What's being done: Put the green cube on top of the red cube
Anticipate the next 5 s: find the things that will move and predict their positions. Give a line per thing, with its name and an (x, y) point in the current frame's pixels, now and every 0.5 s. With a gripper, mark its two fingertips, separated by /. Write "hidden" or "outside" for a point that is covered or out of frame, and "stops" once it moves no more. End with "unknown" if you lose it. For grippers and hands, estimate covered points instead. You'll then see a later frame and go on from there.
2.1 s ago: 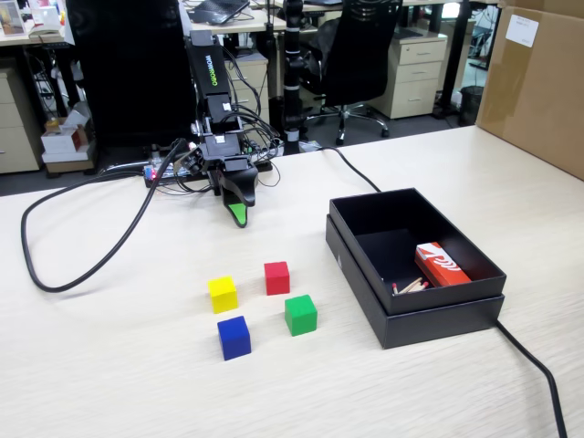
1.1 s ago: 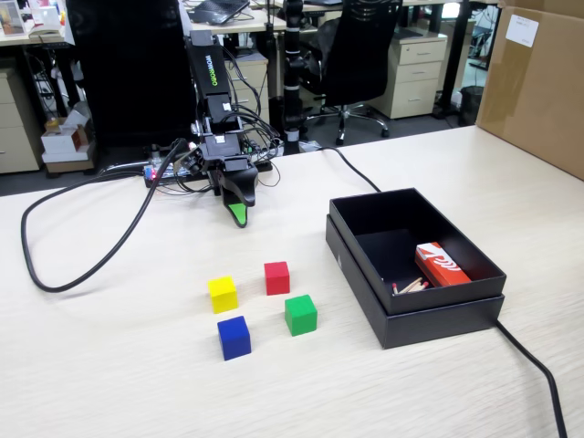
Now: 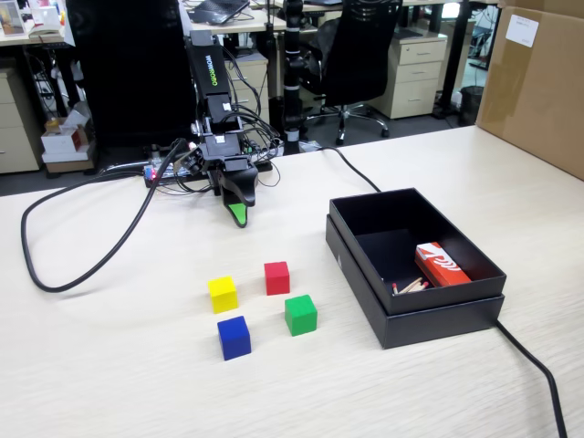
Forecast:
green cube: (300, 315) (300, 315) (300, 315) (300, 315) (300, 315) (300, 315) (300, 315) (299, 309) (287, 248) (281, 248) (276, 247)
black robot gripper: (243, 226)/(250, 205) (242, 225)/(250, 209) (249, 213)/(258, 204) (274, 215)/(287, 213) (296, 256)/(313, 261) (297, 295)/(314, 307) (294, 308)/(307, 329) (297, 310)/(301, 327) (284, 251)/(285, 263) (278, 251)/(279, 264) (273, 252)/(273, 265)

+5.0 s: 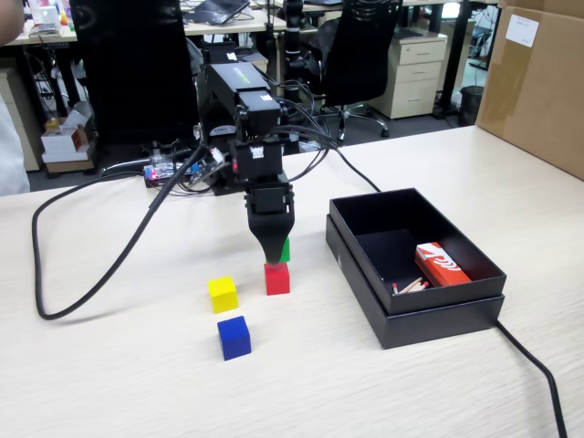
green cube: (276, 247) (275, 251) (275, 254) (275, 257) stops
black robot gripper: (273, 252)/(273, 265) (273, 254)/(273, 268) (272, 257)/(272, 271) (272, 259)/(272, 274) (272, 260)/(275, 281) (263, 215)/(268, 218) (251, 208)/(254, 209) (250, 216)/(255, 214) (252, 223)/(257, 206) stops

